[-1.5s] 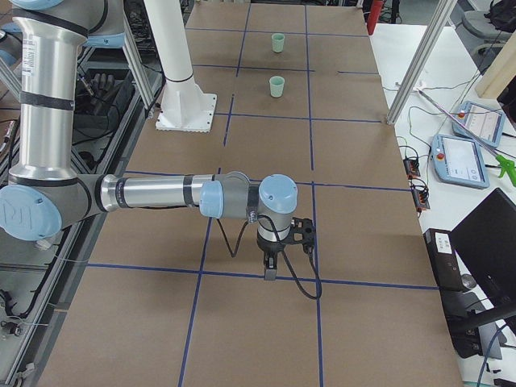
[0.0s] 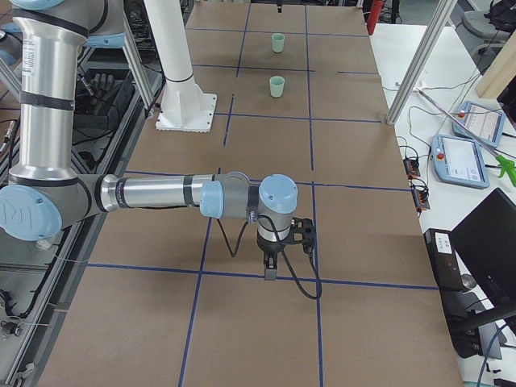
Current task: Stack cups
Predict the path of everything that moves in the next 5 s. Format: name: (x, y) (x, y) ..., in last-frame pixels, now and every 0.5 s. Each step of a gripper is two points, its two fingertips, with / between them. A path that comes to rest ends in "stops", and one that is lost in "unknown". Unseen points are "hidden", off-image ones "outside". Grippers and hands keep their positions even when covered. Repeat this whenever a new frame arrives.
pale green cup: (278, 43) (278, 43) (278, 43) (278, 43) (280, 42) (287, 49) (292, 56) (283, 67) (278, 72) (277, 79) (277, 83)
right gripper: (280, 13)/(280, 7) (279, 25)/(279, 20) (279, 35)/(278, 30) (279, 37)/(279, 35) (280, 36)/(280, 34) (286, 42)/(285, 40) (290, 48)/(288, 47) (282, 60)/(280, 58) (276, 65)/(275, 63) (279, 65)/(273, 60) (283, 53)/(276, 46)

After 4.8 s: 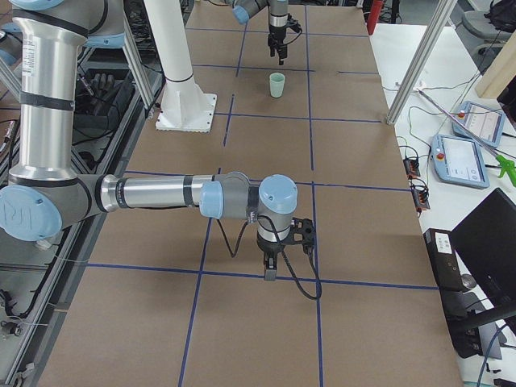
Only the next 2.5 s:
right gripper: (281, 65)/(272, 57) (285, 39)/(280, 33) (288, 14)/(288, 10) outside outside outside

